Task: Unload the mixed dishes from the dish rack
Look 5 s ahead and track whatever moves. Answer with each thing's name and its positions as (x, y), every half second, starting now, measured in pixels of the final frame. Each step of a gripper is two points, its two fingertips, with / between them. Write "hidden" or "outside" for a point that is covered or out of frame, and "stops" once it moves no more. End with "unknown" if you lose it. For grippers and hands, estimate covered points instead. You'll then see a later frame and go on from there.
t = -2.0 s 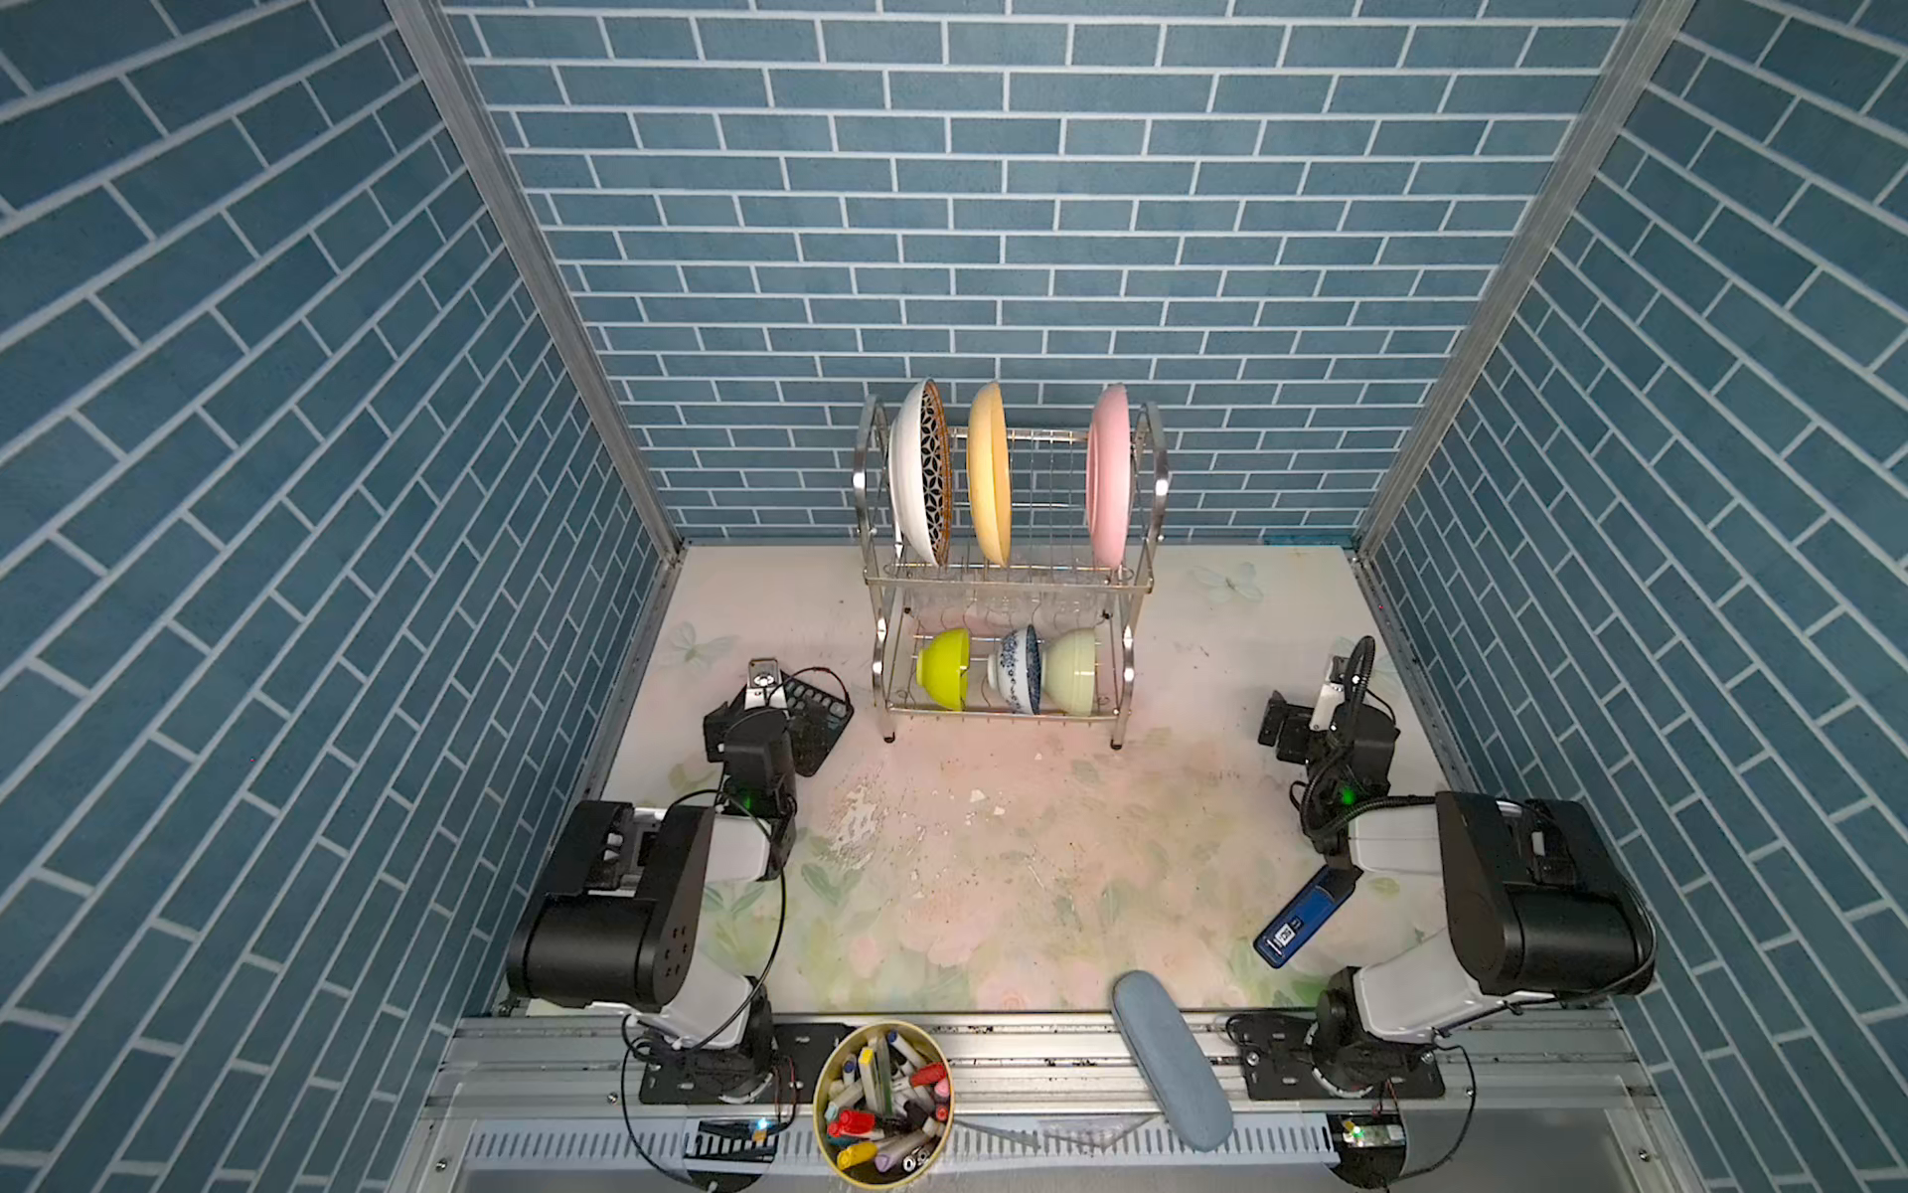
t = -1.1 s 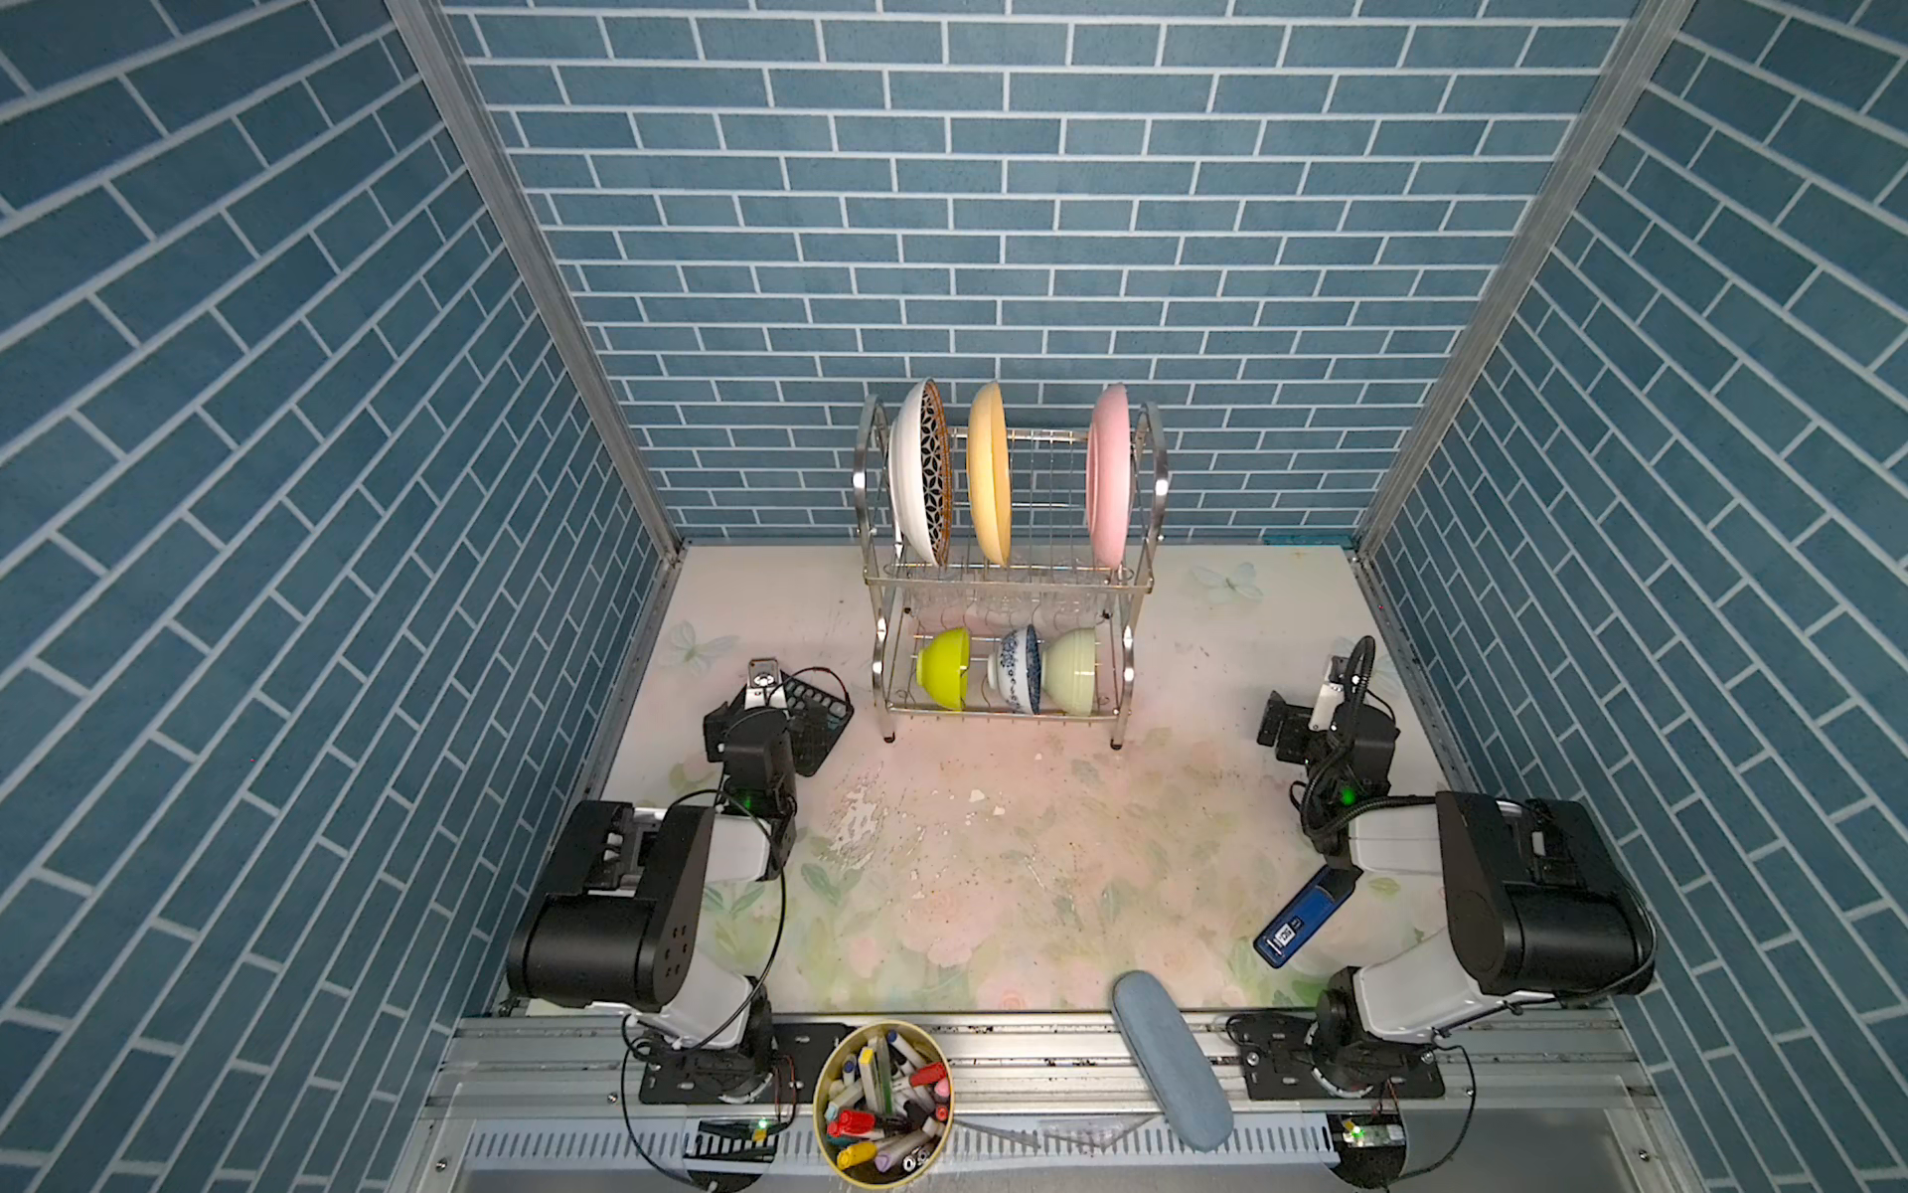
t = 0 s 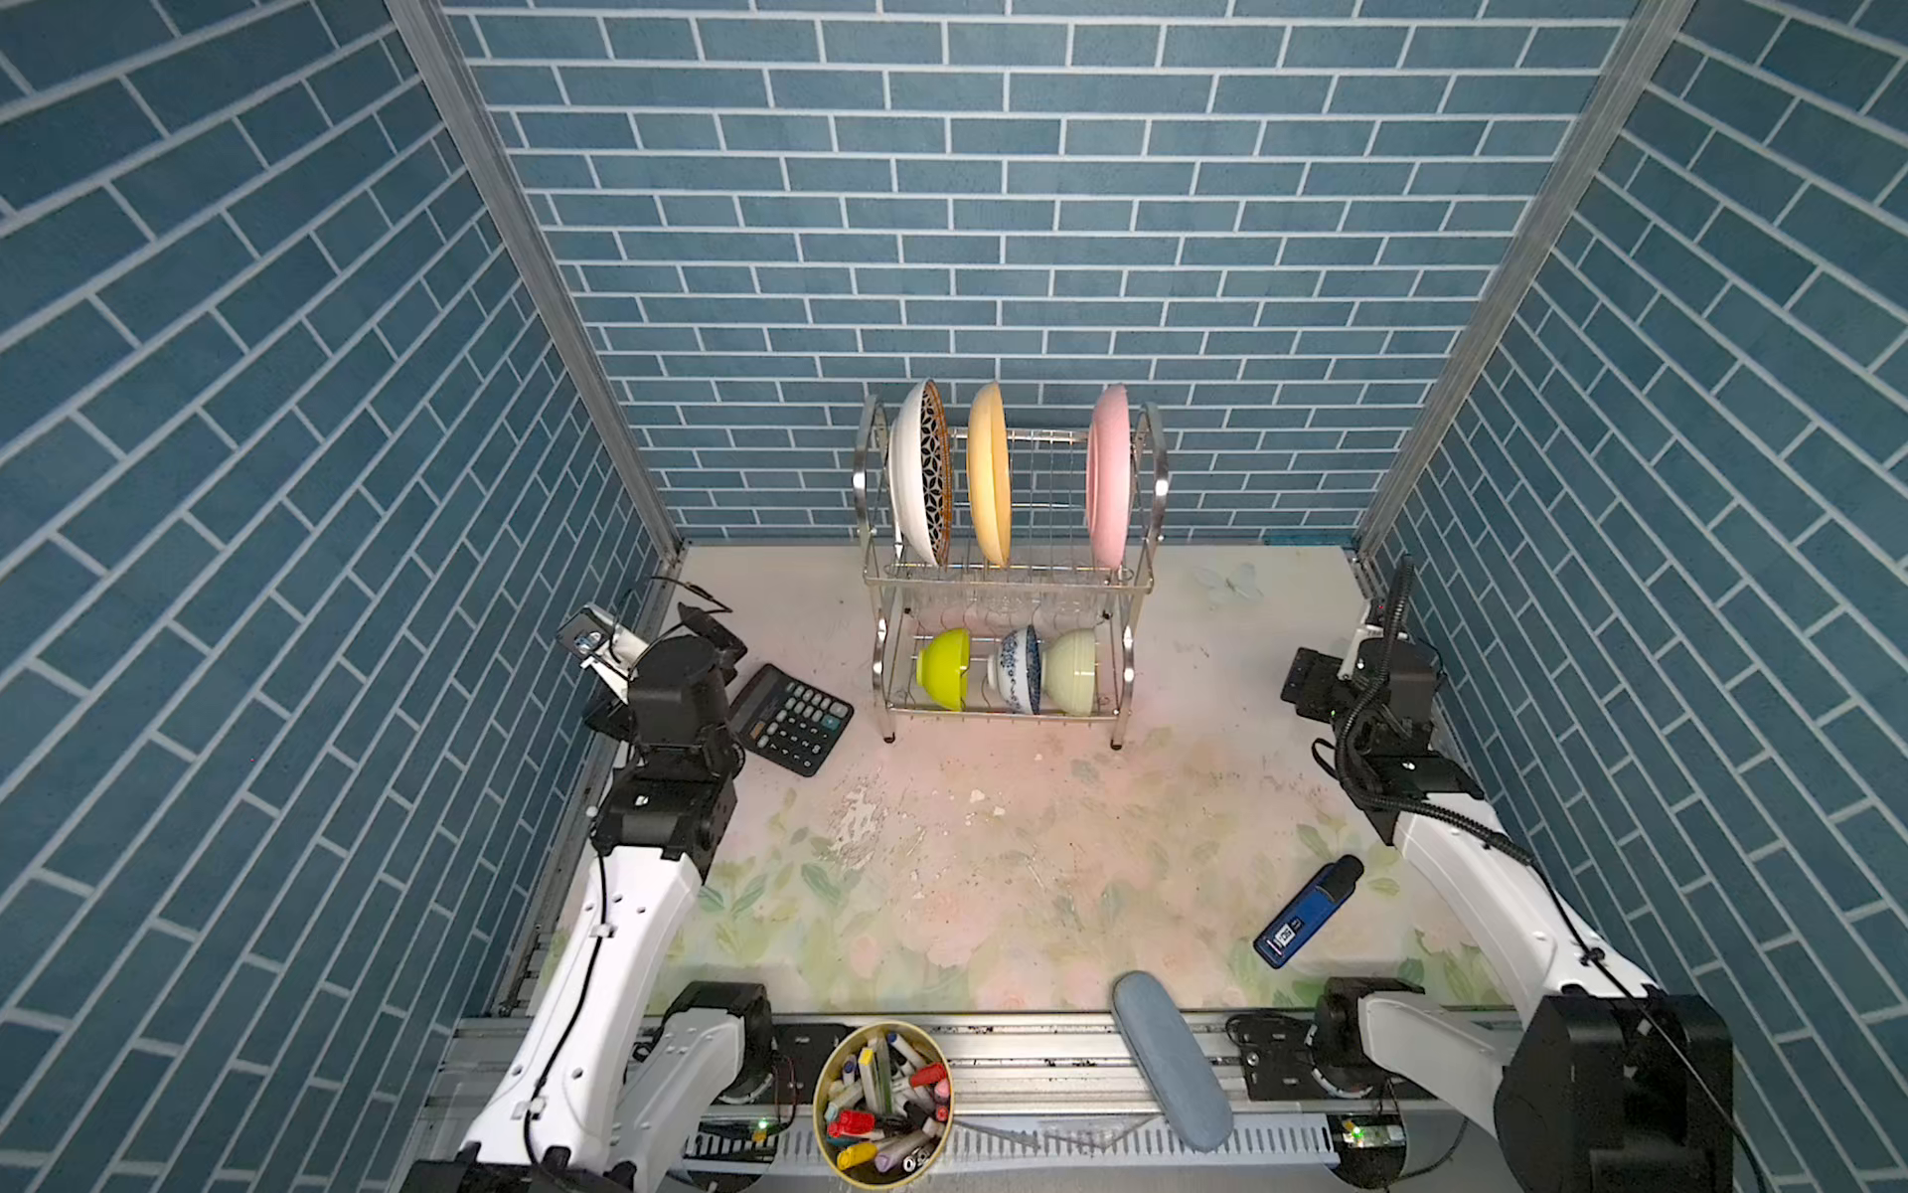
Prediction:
robot's left gripper: (613, 672)/(684, 609) (680, 588)/(737, 557) (791, 534)/(841, 520) (813, 488)/(867, 480) (843, 489)/(885, 483) (855, 489)/(891, 487) (862, 486)/(885, 486) (868, 483)/(889, 482) (860, 483)/(898, 482) (828, 471)/(901, 471) (890, 441)/(957, 451)
robot's right gripper: (1300, 653)/(1370, 671) (1318, 626)/(1320, 627) (1240, 529)/(1252, 530) (1170, 520)/(1190, 519) (1159, 521)/(1184, 519) (1162, 493)/(1193, 490) (1145, 475)/(1164, 473) stops

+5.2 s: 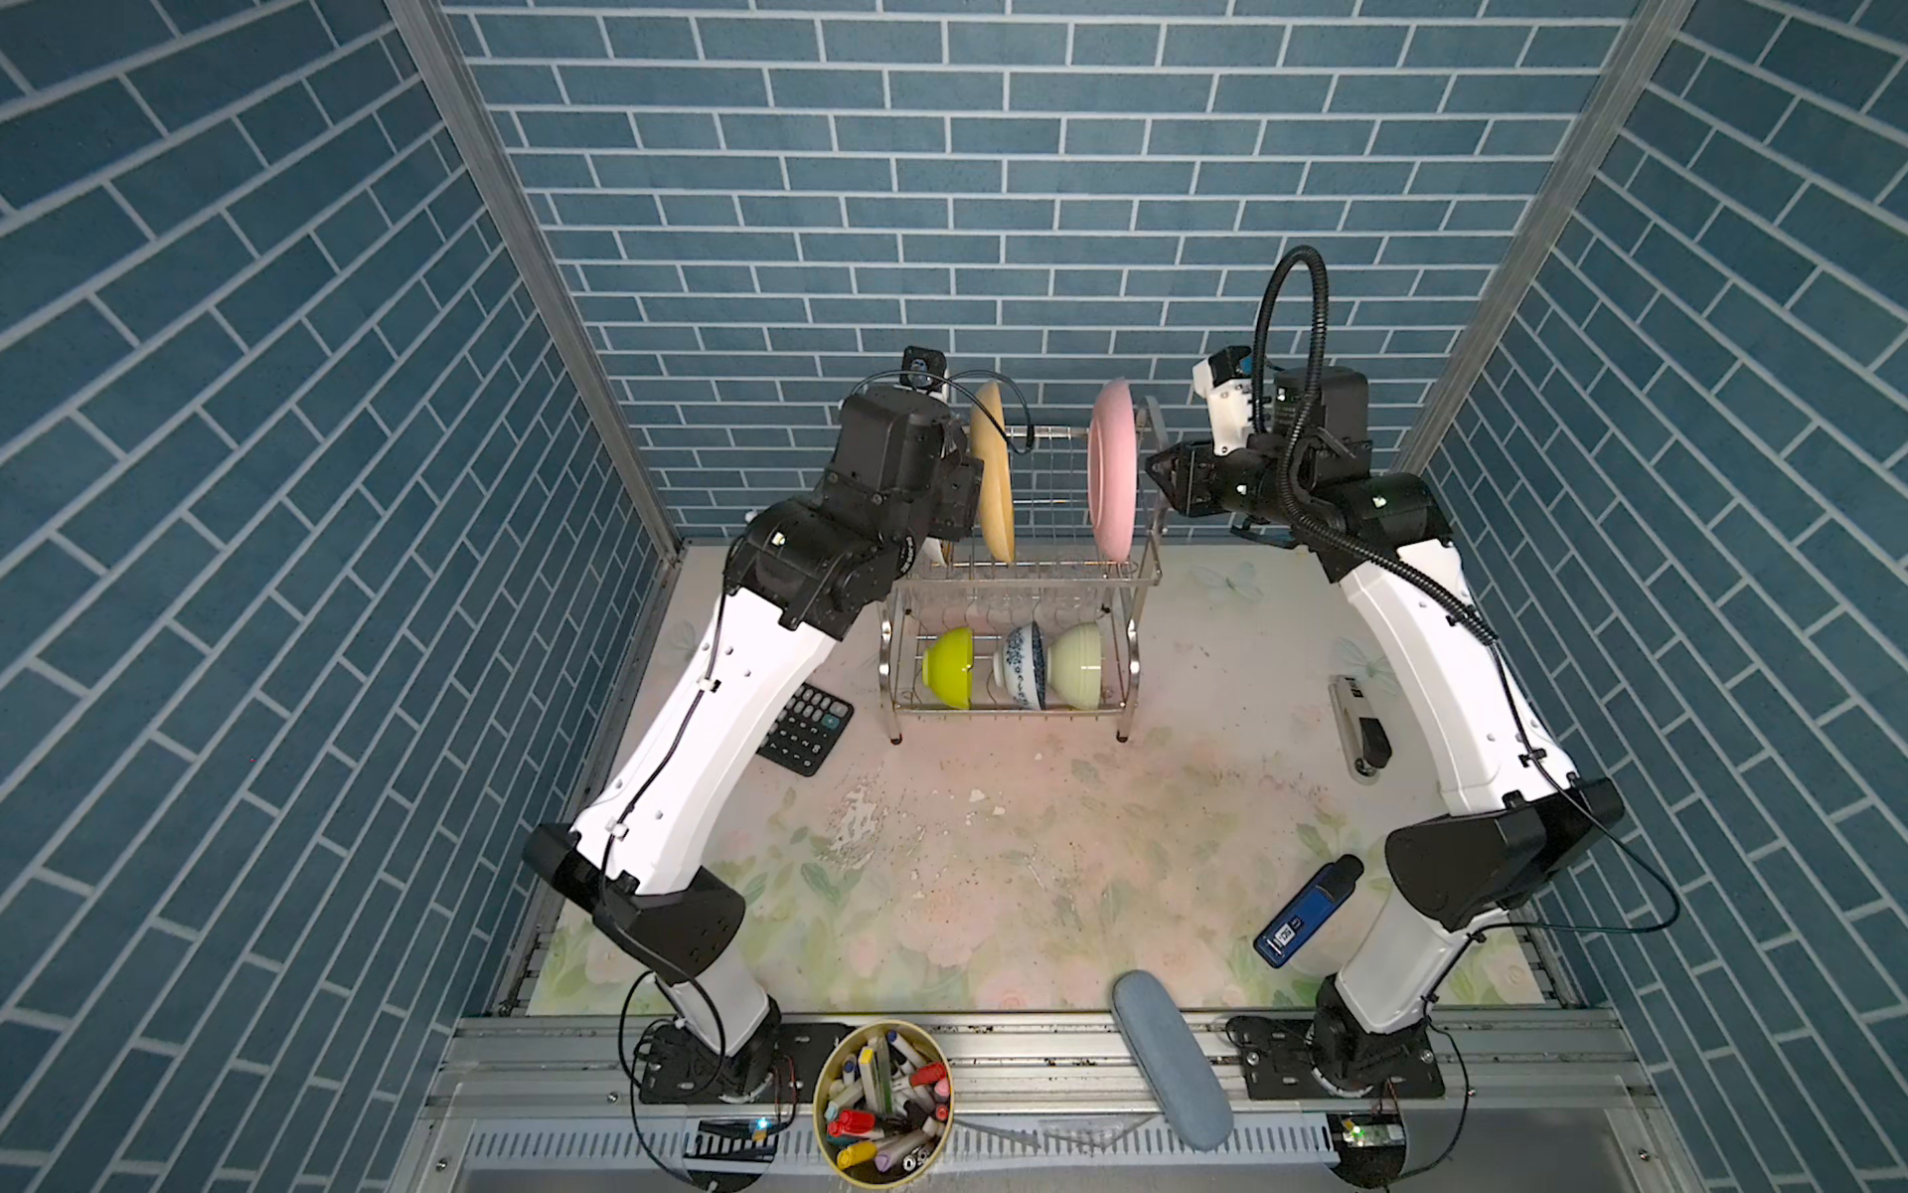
pink plate: (1112, 471) (1112, 471) (1112, 471) (1112, 471) (1112, 471) (1112, 471) (1112, 471) (1104, 468) (1106, 456) (1101, 432) (1084, 458)
robot's left gripper: (896, 455)/(963, 468) (862, 448)/(935, 459) (850, 452)/(929, 460) (767, 497)/(840, 482) (813, 504)/(870, 490) (836, 504)/(880, 493) (859, 495)/(880, 491) (863, 491)/(879, 489) (862, 491)/(878, 489) (853, 492)/(885, 485) (822, 486)/(875, 472)
robot's right gripper: (1145, 466)/(1168, 463) (1169, 445)/(1196, 440) (1130, 456)/(1147, 453) (1120, 443)/(1134, 441) (1115, 445)/(1126, 444) (1109, 448)/(1117, 447) (1108, 448)/(1116, 448) (1101, 453)/(1104, 453) (1104, 440)/(1106, 441) (1098, 411)/(1099, 412) (1099, 437)/(1100, 437)

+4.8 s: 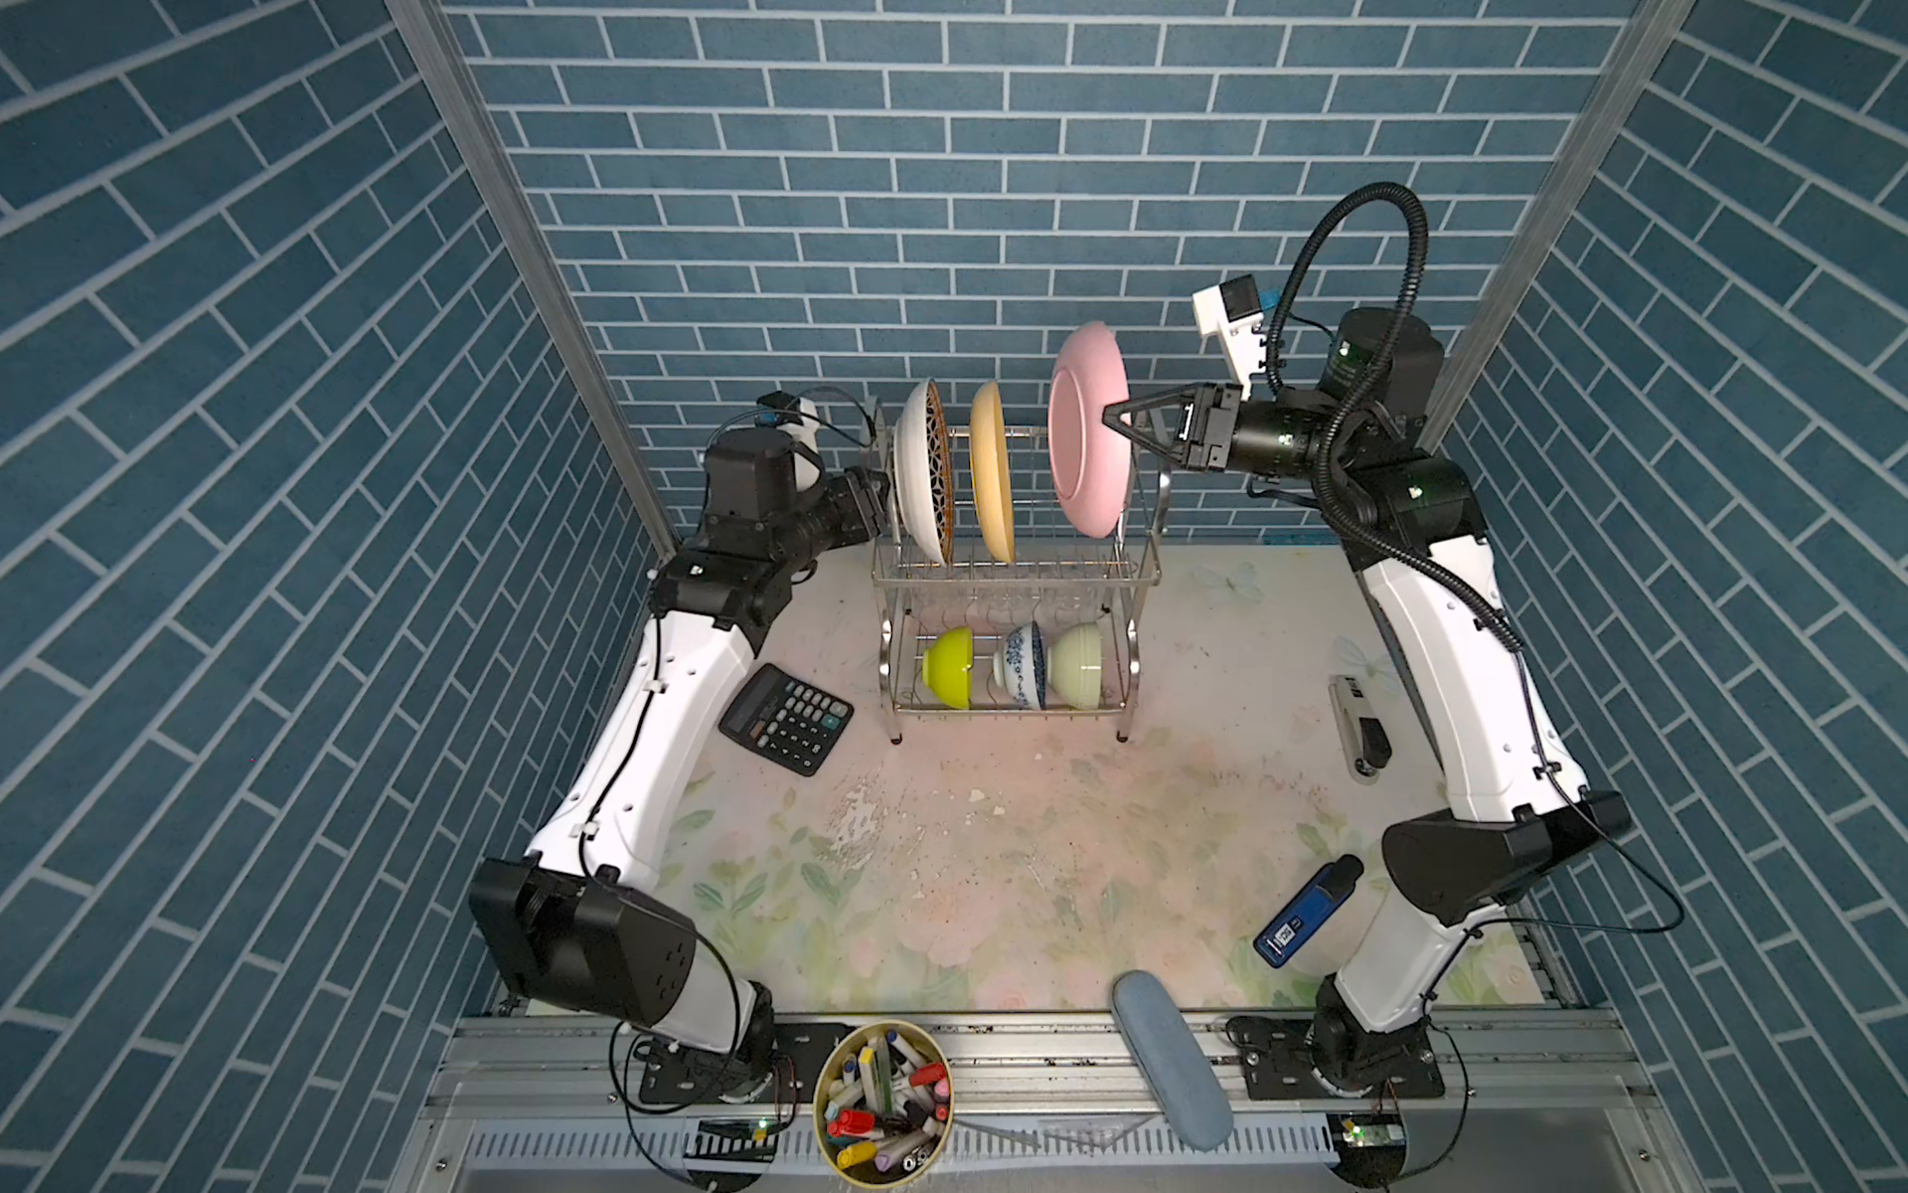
pink plate: (1091, 429) (1072, 521) (1054, 679) (1052, 747) (1020, 757) (990, 775) (1002, 764) (999, 772) (989, 799) (995, 822) (1001, 829)
robot's left gripper: (842, 490)/(885, 479) (790, 490)/(848, 473) (768, 546)/(823, 529) (779, 642)/(834, 629) (825, 728)/(874, 712) (912, 740)/(951, 732) (928, 734)/(933, 733) (929, 743)/(933, 743) (915, 787)/(919, 787) (925, 805)/(930, 805) (931, 804)/(939, 803)
robot's right gripper: (1101, 417)/(1101, 417) (1097, 520)/(1096, 519) (1048, 717)/(1049, 715) (1009, 807)/(1011, 803) (1003, 832)/(1004, 827) (973, 854)/(974, 849) (970, 840)/(972, 835) (987, 875)/(1016, 798) (1073, 766)/(1123, 722) stops

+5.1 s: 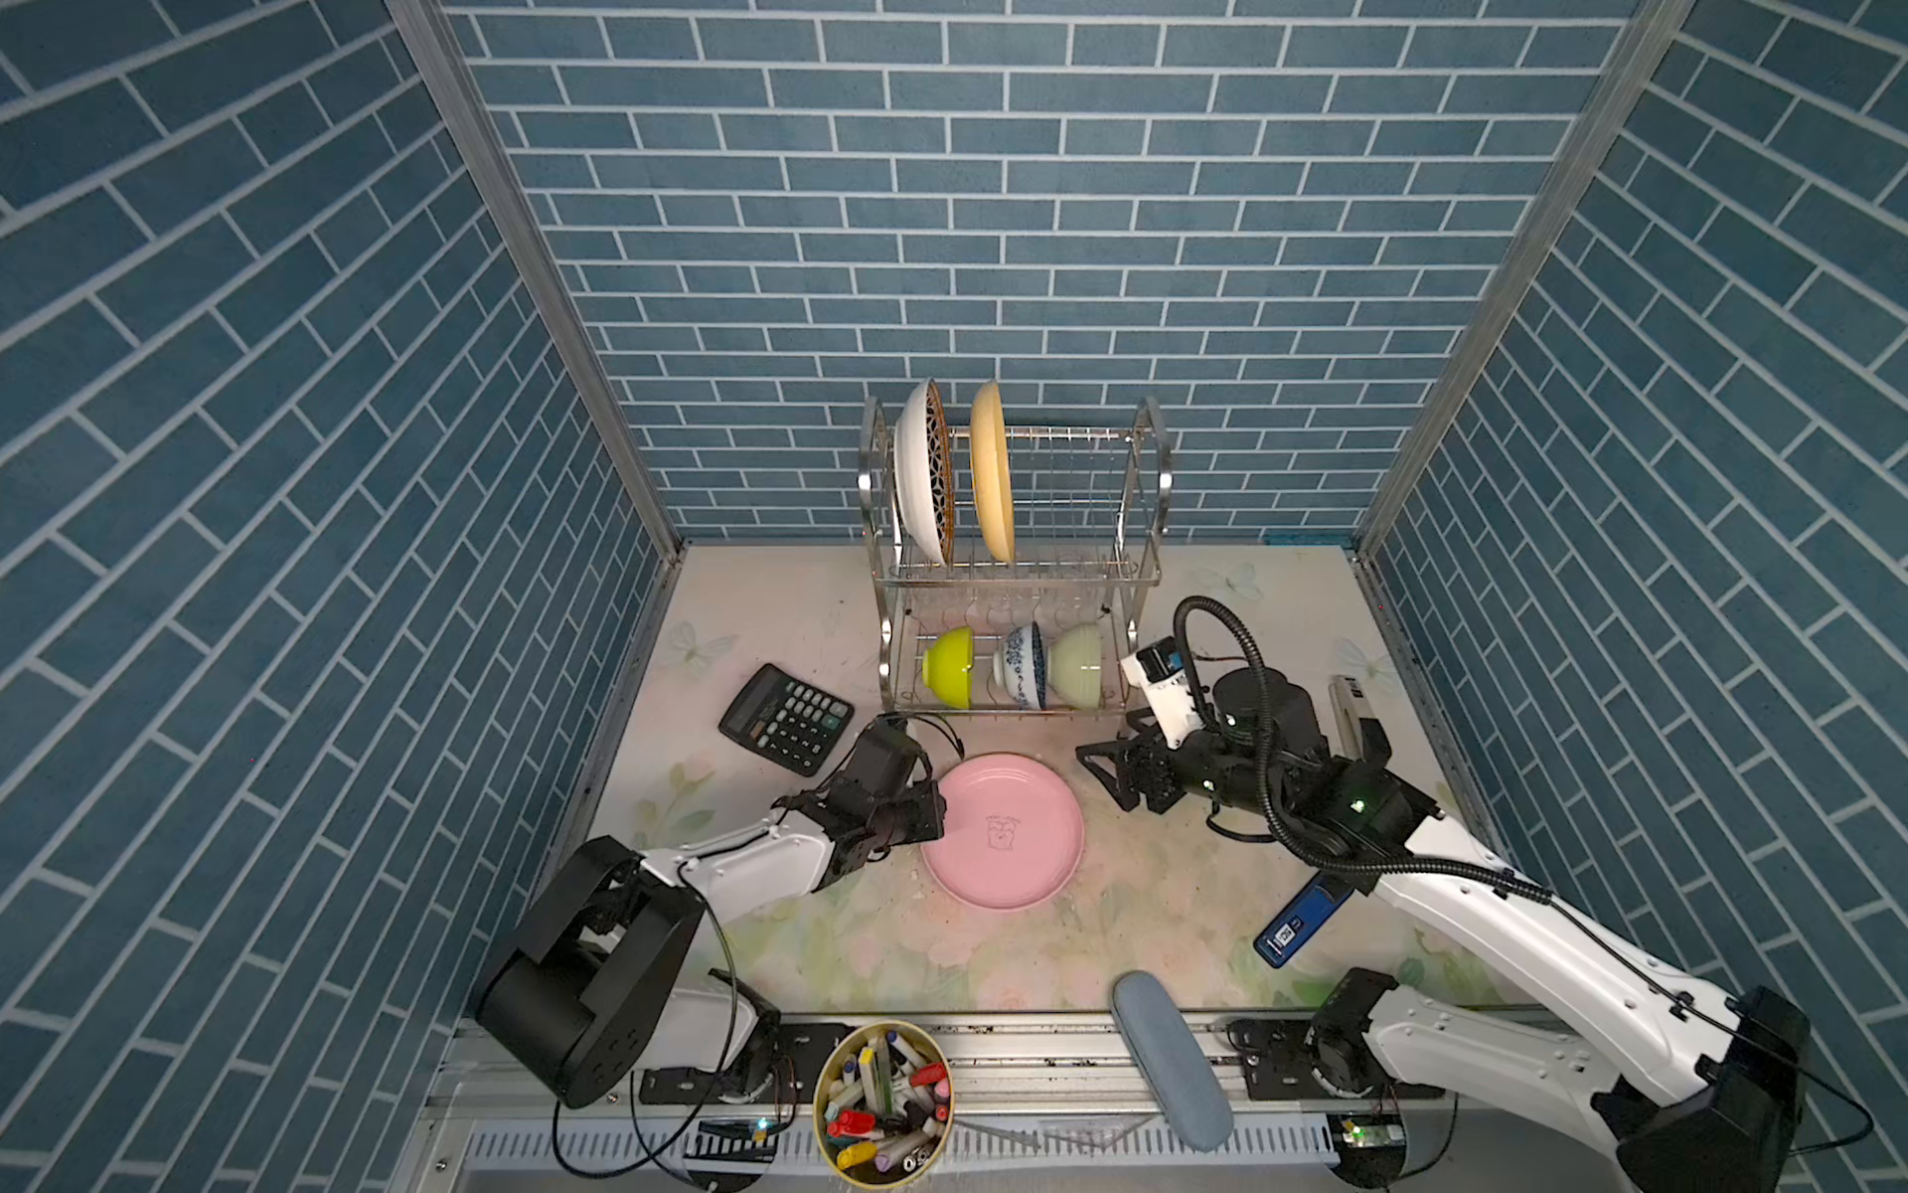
robot's left gripper: (927, 808)/(945, 806) (918, 782)/(948, 780) (849, 719)/(900, 716) (806, 692)/(889, 689) (819, 650)/(898, 644) (832, 663)/(894, 652) (861, 682)/(895, 675) (881, 679)/(893, 677) stops
robot's right gripper: (1080, 751)/(1126, 720) (1088, 745)/(1135, 716) (1087, 690)/(1137, 656) (1065, 613)/(1115, 578) (1029, 539)/(1067, 513) (1015, 495)/(1052, 474) (1032, 480)/(1062, 467) (1026, 484)/(1055, 472) (1008, 466)/(1038, 453) (979, 474)/(1004, 463) (974, 478)/(988, 471)

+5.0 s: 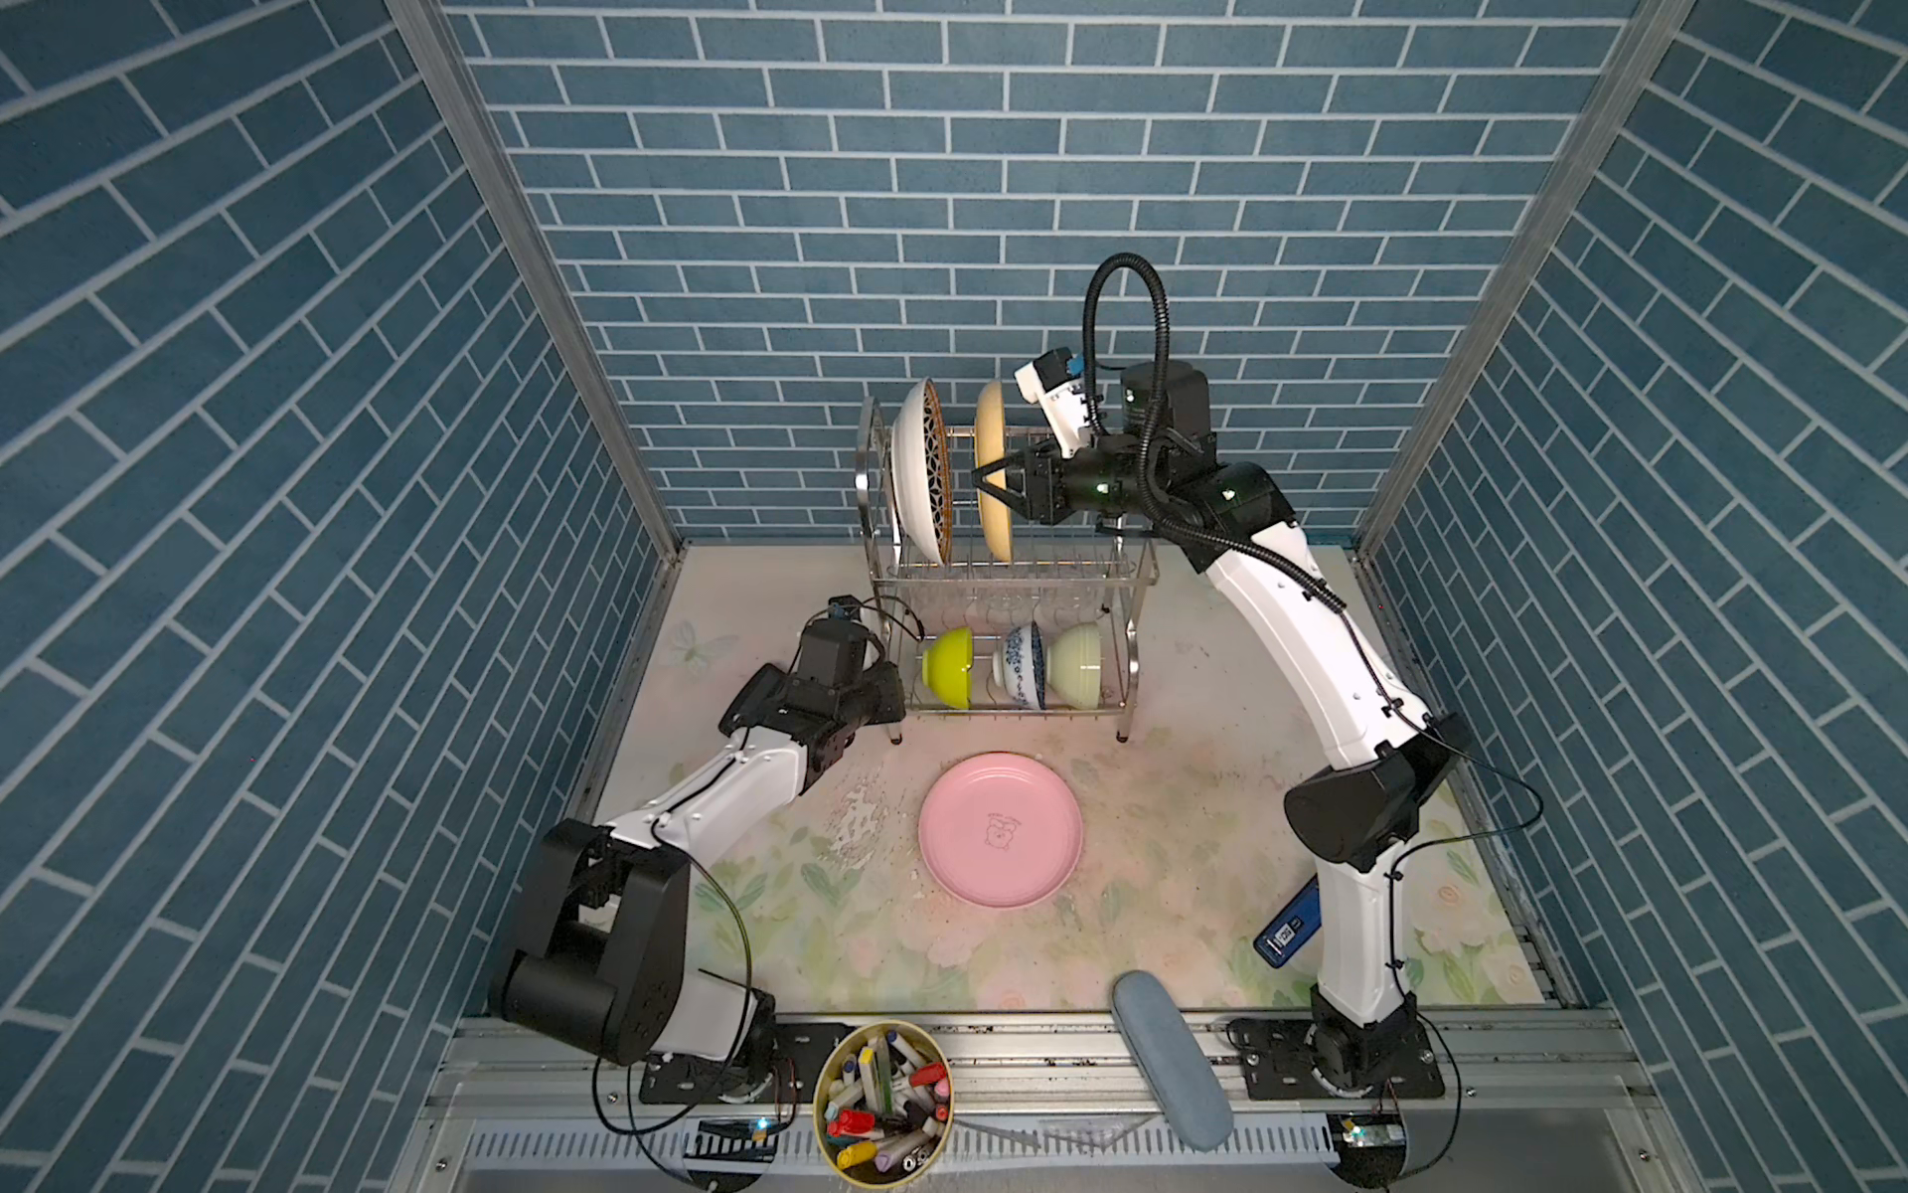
yellow plate: (993, 471) (990, 468) (992, 466) (985, 460) (999, 444) (1027, 443) (1053, 457) (1051, 521) (1023, 598) (1000, 660) (994, 667)
robot's left gripper: (881, 679)/(892, 677) (881, 679)/(892, 677) (881, 679)/(892, 677) (881, 679)/(892, 677) (881, 679)/(892, 677) (881, 679)/(892, 677) (865, 668)/(897, 662) (851, 654)/(895, 644) (796, 635)/(856, 616) (793, 609)/(866, 582) (871, 628)/(922, 608)
robot's right gripper: (974, 478)/(988, 471) (976, 477)/(980, 476) (977, 477)/(980, 476) (973, 475)/(976, 474) (992, 459)/(994, 457) (1030, 470)/(1033, 467) (1055, 488)/(1058, 485) (1061, 569)/(1063, 565) (1030, 722)/(1031, 715) (1013, 750)/(1014, 743) (998, 767)/(998, 759)

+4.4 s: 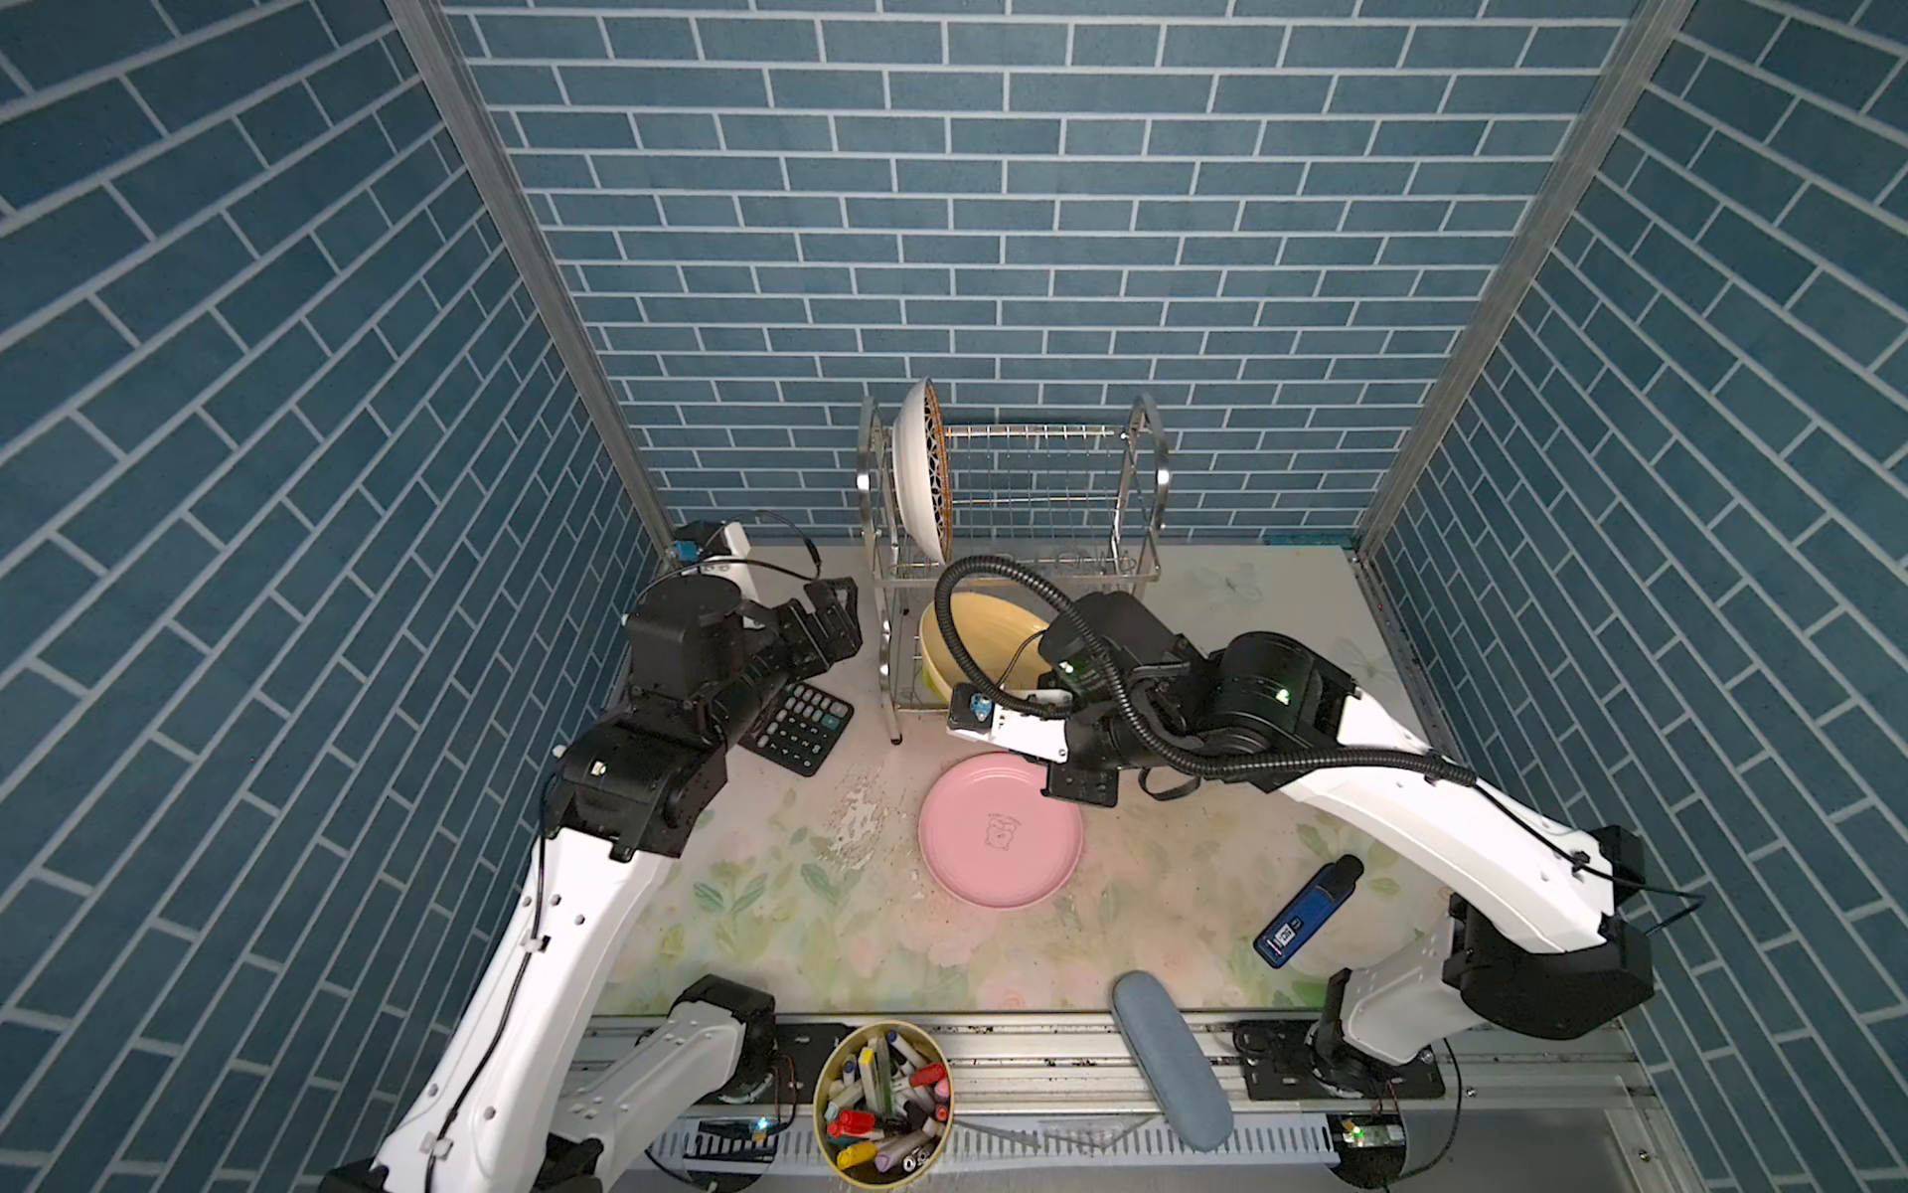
yellow plate: (1002, 659) (995, 666) (989, 672) (984, 677) (979, 681) (973, 685) (977, 683) (983, 683) (989, 695) (1007, 746) (1020, 796)
robot's left gripper: (777, 612)/(853, 585) (861, 624)/(917, 603) (896, 648)/(923, 638) (908, 653)/(913, 651) (907, 652)/(912, 650) (895, 655)/(901, 653) (899, 653)/(905, 652) (905, 651)/(909, 650) (906, 651)/(920, 648) (854, 631)/(893, 625) (792, 628)/(838, 618)
robot's right gripper: (1016, 749)/(1016, 742) (1000, 763)/(1000, 756) (993, 770)/(992, 762) (987, 777)/(985, 746) (1008, 790)/(1009, 728) (1072, 655)/(1100, 624) (1071, 629)/(1091, 620) (1049, 642)/(1064, 637) (1051, 654)/(1055, 654) (1061, 686)/(1065, 685) (1085, 758)/(1089, 758)

